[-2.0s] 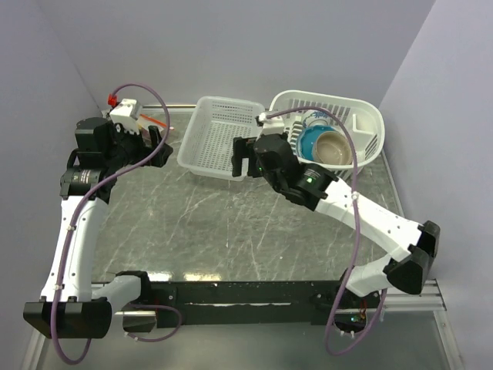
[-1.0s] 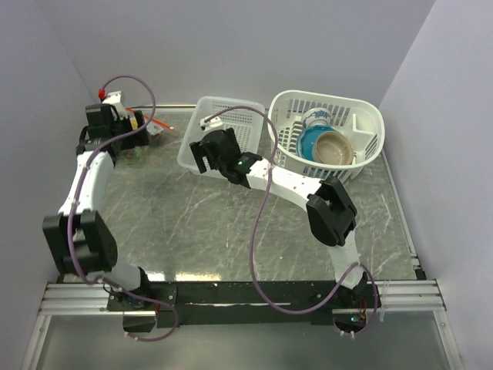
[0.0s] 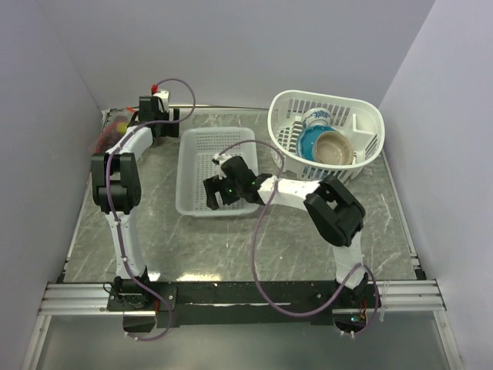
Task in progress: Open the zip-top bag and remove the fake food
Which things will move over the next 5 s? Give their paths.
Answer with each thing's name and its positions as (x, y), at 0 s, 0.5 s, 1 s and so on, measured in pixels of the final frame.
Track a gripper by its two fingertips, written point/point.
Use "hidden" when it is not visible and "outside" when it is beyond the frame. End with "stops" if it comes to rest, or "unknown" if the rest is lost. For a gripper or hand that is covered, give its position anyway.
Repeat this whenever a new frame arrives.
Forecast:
white perforated plastic basket: (217, 171) (219, 193) (222, 209) (223, 208) (228, 203) (246, 212) (263, 220) (271, 224) stops
clear zip-top bag with orange zipper: (119, 133) (122, 134) (125, 135) (130, 136) (159, 144) (174, 172) (190, 200) (180, 220) (183, 219) (183, 220) (188, 216)
yellow fake lemon: (122, 127) (125, 129) (126, 130) (134, 130) (170, 129) (188, 157) (205, 185) (197, 200) (199, 203) (201, 208) (206, 205)
dark red fake apple: (107, 141) (109, 143) (110, 144) (109, 145) hidden hidden (186, 203) (177, 211) (181, 212) (180, 214) (184, 208)
yellow fake banana: hidden hidden (133, 140) (137, 142) (161, 151) (177, 180) (193, 210) (185, 227) (190, 224) (192, 226) (194, 224)
robot's left gripper: (154, 129)/(176, 131) (155, 132)/(176, 137) (161, 131)/(161, 131) (157, 129)/(157, 129) (150, 120)/(150, 120) (161, 143)/(161, 143) (175, 161)/(175, 161) (179, 186)/(179, 186) (182, 192)/(182, 192) (181, 192)/(183, 197) (178, 194)/(188, 216)
robot's right gripper: (208, 206)/(227, 197) (213, 233)/(235, 223) (222, 244)/(244, 235) (224, 234)/(247, 225) (231, 211)/(255, 209) (266, 228)/(290, 233) (237, 182)/(264, 173) (199, 199)/(214, 175) (189, 203)/(196, 182) (187, 194)/(188, 194) (193, 187)/(193, 187)

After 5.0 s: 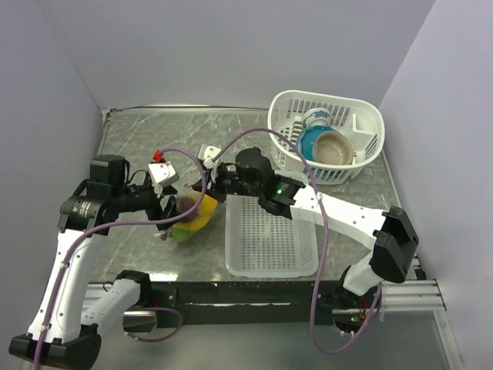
clear zip-top bag with orange zipper: (188, 216) (189, 217) (191, 219) (187, 220) (191, 229) stops
yellow fake lemon: (206, 205) (208, 207) (210, 207) (203, 209) (204, 217) stops
dark red fake apple: (184, 207) (185, 210) (186, 214) (178, 216) (176, 227) stops
yellow fake banana: (194, 224) (194, 225) (197, 228) (191, 231) (191, 242) stops
robot's left gripper: (178, 193)/(189, 215) (189, 187)/(195, 206) (194, 195)/(194, 195) (182, 197)/(182, 197) (182, 203)/(182, 203) stops
robot's right gripper: (193, 187)/(193, 187) (195, 190)/(195, 190) (198, 191)/(198, 191) (194, 187)/(198, 170) (187, 198)/(187, 185) (183, 199)/(183, 192) (181, 201)/(181, 189) (179, 202)/(179, 188) (181, 205)/(181, 185) (181, 206)/(180, 185) (179, 204)/(177, 189)

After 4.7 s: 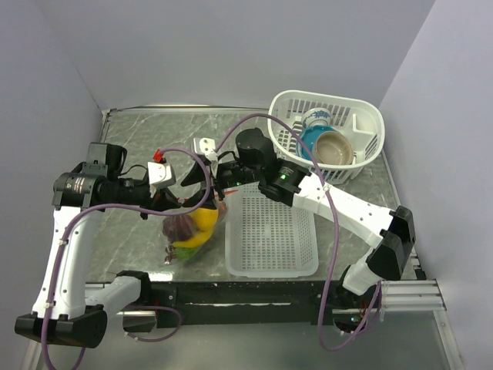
clear zip-top bag with orange zipper: (193, 227) (193, 227) (193, 227) (193, 227) (192, 224) (183, 209) (174, 193) (166, 182) (164, 182) (168, 197) (173, 216)
yellow fake lemon: (205, 216) (205, 216) (205, 216) (205, 215) (204, 214) (193, 201) (182, 188) (172, 174) (171, 175) (180, 194) (194, 219)
dark red fake apple: (179, 227) (179, 227) (179, 227) (179, 226) (177, 224) (165, 207) (154, 190) (144, 178) (145, 181) (155, 202) (167, 227)
small brownish-purple fake fruit: (220, 209) (220, 209) (220, 209) (220, 209) (219, 208) (211, 200) (202, 190) (192, 176) (188, 173) hidden hidden
yellow fake banana: (194, 240) (194, 240) (194, 240) (194, 240) (193, 238) (184, 223) (175, 208) (168, 194) (163, 195) (166, 201) (173, 206)
robot's left gripper: (182, 205)/(182, 205) (182, 205)/(182, 205) (182, 205)/(182, 205) (182, 203)/(182, 203) (181, 201)/(181, 201) (168, 187)/(168, 187) (144, 169)/(144, 169) (131, 157)/(131, 157) (131, 154)/(131, 154) (153, 197)/(163, 214) (134, 187)/(147, 196)
robot's right gripper: (182, 206)/(180, 186) (177, 205)/(176, 192) (177, 203)/(177, 198) (180, 199)/(180, 197) (187, 198)/(187, 196) (200, 183)/(200, 181) (215, 178)/(216, 177) (214, 168)/(215, 167) (206, 154)/(210, 150) (201, 192)/(213, 182) (206, 224)/(212, 220)

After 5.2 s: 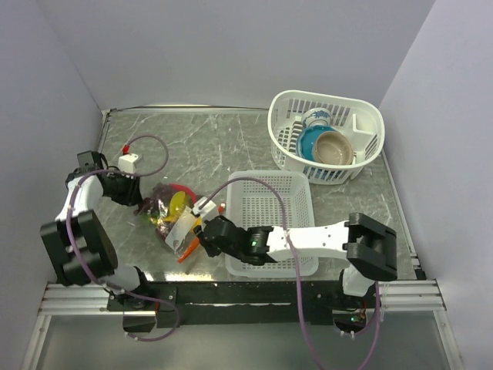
clear zip-top bag with orange zipper: (175, 219) (177, 220) (176, 220) (173, 222) (170, 222) (158, 213) (159, 214) (163, 222) (160, 223) (162, 221) (154, 221)
yellow fake lemon: (196, 222) (196, 222) hidden hidden hidden (210, 201) hidden (263, 208) stops
dark red fake apple: (169, 230) (170, 232) (169, 235) (165, 237) (162, 236) (143, 226) (147, 228) (159, 237) stops
small brownish-purple fake fruit: hidden (203, 205) (202, 207) (201, 208) hidden (181, 211) (184, 212) (190, 209) (188, 207) (188, 207) (179, 207)
yellow fake banana: (174, 207) (176, 207) (172, 211) (169, 213) (168, 212) (157, 206) (160, 209) (164, 214) (160, 214) stops
robot's left gripper: (137, 198)/(144, 201) (135, 198)/(152, 205) (150, 207)/(150, 207) (146, 209)/(146, 209) (142, 205)/(142, 205) (134, 184)/(134, 184) (134, 181)/(134, 181) (131, 204)/(131, 204) (127, 209)/(127, 209) (128, 212)/(128, 212) (125, 215)/(125, 215)
robot's right gripper: (201, 241)/(206, 236) (198, 243)/(204, 238) (190, 239)/(209, 225) (184, 237)/(203, 222) (194, 241)/(209, 229) (212, 205)/(232, 198) (249, 203)/(275, 199) (198, 229)/(221, 217) (177, 250)/(197, 235) (167, 251)/(186, 236) (176, 252)/(195, 237)

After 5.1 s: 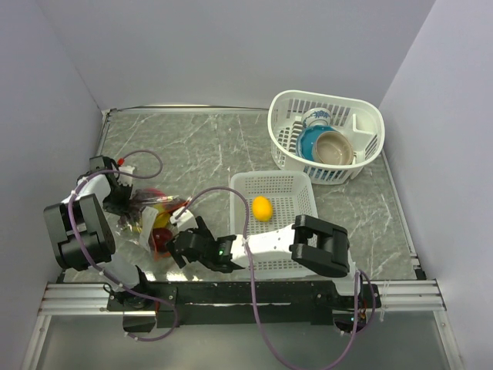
clear zip-top bag with orange zipper: (153, 221) (153, 221) (153, 221) (153, 223) (157, 224) (159, 224) (162, 222) (167, 219) (173, 224) (166, 224) (163, 225)
yellow fake lemon: (262, 208) (262, 208) (262, 208) (262, 208) (262, 208) (262, 208) (262, 208) (263, 207) (268, 204) (276, 202) (277, 203)
dark red fake apple: (161, 240) (161, 240) (161, 240) hidden hidden hidden hidden (192, 199) hidden (254, 239) (255, 232)
small brownish-purple fake fruit: (178, 207) (178, 207) (178, 207) hidden hidden hidden (190, 212) hidden (193, 213) (189, 214) (187, 214)
yellow fake banana: (156, 216) (156, 216) (154, 216) (152, 218) (152, 219) (154, 219) (157, 218) (165, 218) (167, 225) (160, 225) (157, 226)
robot's left gripper: (124, 215)/(124, 215) (124, 215)/(124, 215) (124, 215)/(124, 215) (126, 215)/(126, 215) (131, 214)/(131, 214) (132, 215)/(132, 215) (131, 213)/(131, 213) (141, 193)/(141, 193) (142, 208)/(142, 208) (129, 211)/(129, 211) (129, 210)/(129, 210)
robot's right gripper: (176, 251)/(195, 236) (159, 241)/(178, 225) (164, 250)/(182, 234) (161, 242)/(179, 225) (157, 239)/(174, 223) (168, 250)/(186, 232) (177, 250)/(191, 235) (206, 197)/(229, 189) (247, 208)/(272, 205) (209, 213)/(231, 205) (185, 240)/(199, 231)

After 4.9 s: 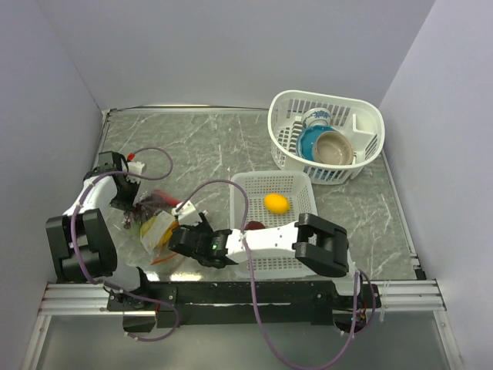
clear zip-top bag with orange zipper: (163, 224) (164, 226) (155, 224) (155, 222) (157, 220) (162, 221) (173, 221) (174, 223) (169, 226) (164, 227) (164, 227)
yellow fake lemon: (277, 203) (277, 203) (277, 203) (277, 203) (277, 203) (277, 203) (277, 203) (285, 198) stops
small brownish-purple fake fruit: (187, 214) hidden hidden hidden hidden hidden (221, 198) hidden (282, 218) stops
yellow fake banana: (157, 226) (155, 227) (161, 230) (159, 231) (162, 233) (167, 231) (171, 222) (178, 227) (180, 232) stops
robot's left gripper: (129, 210)/(129, 210) (132, 210)/(132, 210) (133, 215)/(133, 215) (135, 217)/(135, 217) (136, 220)/(136, 220) (137, 221)/(137, 221) (144, 194)/(144, 194) (156, 192)/(156, 192) (143, 215)/(143, 215) (137, 218)/(137, 218) (137, 217)/(137, 217)
robot's right gripper: (188, 239)/(202, 230) (175, 237)/(192, 228) (176, 237)/(199, 225) (173, 219)/(196, 209) (180, 212)/(194, 206) (188, 220)/(203, 214) (217, 203)/(234, 199) (269, 209)/(286, 211) (242, 199)/(271, 199) (198, 235)/(217, 227) (169, 243)/(187, 235)

